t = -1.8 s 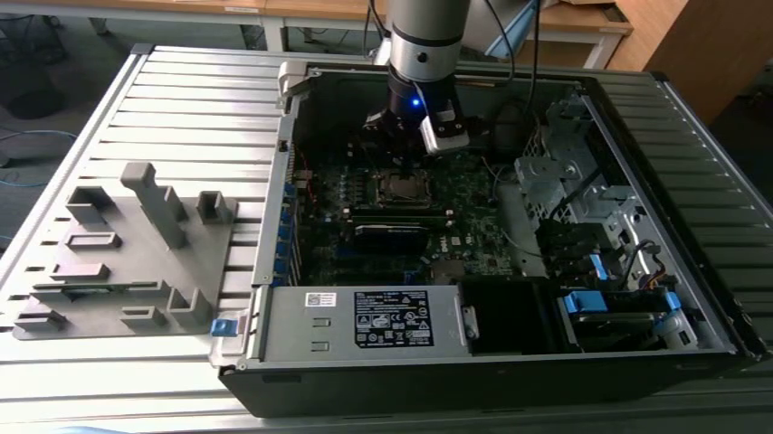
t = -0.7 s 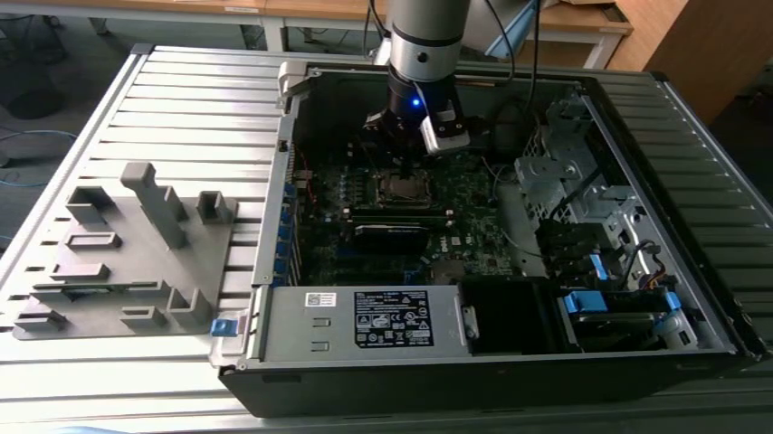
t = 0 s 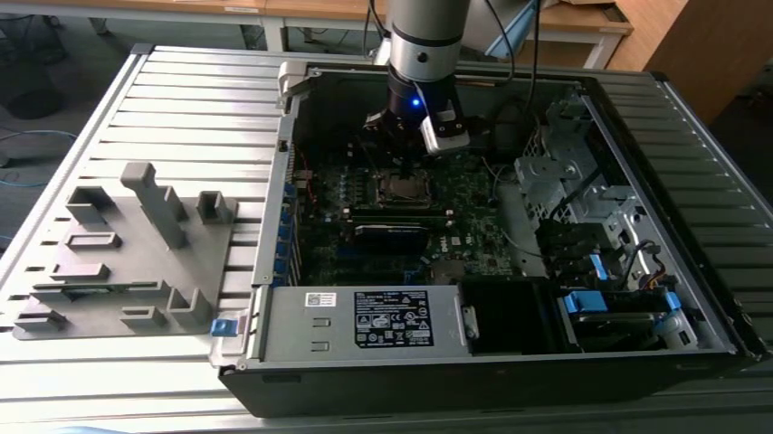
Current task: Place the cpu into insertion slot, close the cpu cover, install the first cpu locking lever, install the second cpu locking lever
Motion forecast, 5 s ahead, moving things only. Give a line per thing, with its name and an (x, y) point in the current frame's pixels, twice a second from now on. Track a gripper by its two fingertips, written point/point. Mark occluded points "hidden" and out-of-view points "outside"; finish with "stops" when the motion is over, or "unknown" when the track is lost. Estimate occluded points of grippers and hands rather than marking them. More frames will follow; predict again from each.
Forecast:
gripper: (409, 171)/(408, 171) (407, 171)/(407, 171) (402, 171)/(401, 171) (398, 172)/(397, 171) (398, 170)/(397, 170) (398, 167)/(398, 167) (398, 166)/(398, 166) (398, 166)/(397, 166) (398, 166)/(397, 166) (397, 161)/(397, 161) (396, 159)/(396, 159)

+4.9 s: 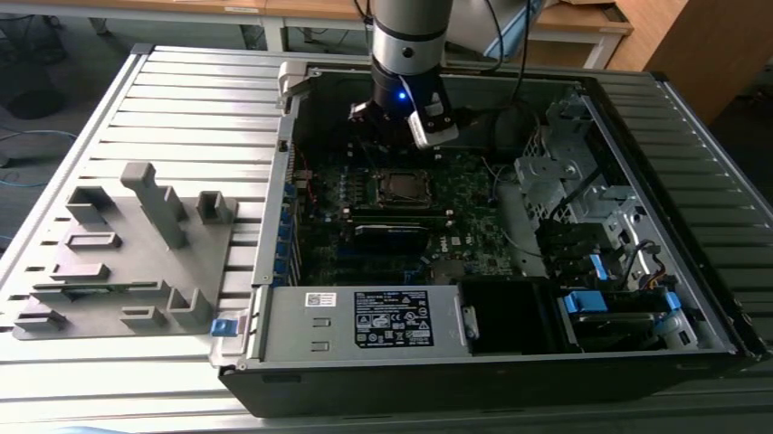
gripper: (397, 159)/(396, 159) (391, 159)/(391, 159) (390, 159)/(389, 159) (390, 156)/(390, 156) (391, 153)/(390, 153) (391, 151)/(390, 151) (389, 151)/(389, 151) (380, 151)/(380, 151) stops

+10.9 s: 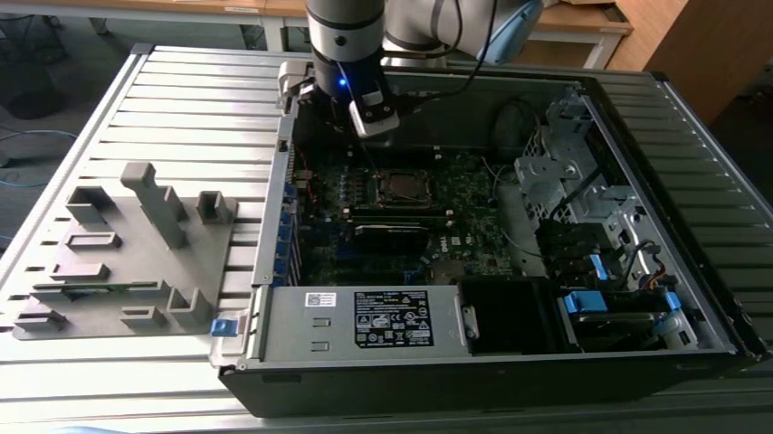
metal CPU locking lever: (367, 154) (371, 154) (375, 153) (379, 153) (383, 152) (387, 153) (392, 155) (396, 158) stops
gripper: (356, 140)/(356, 140) (357, 141)/(356, 141) (361, 141)/(361, 141) (369, 141)/(368, 141) (378, 141)/(378, 141) (382, 141)/(381, 141) stops

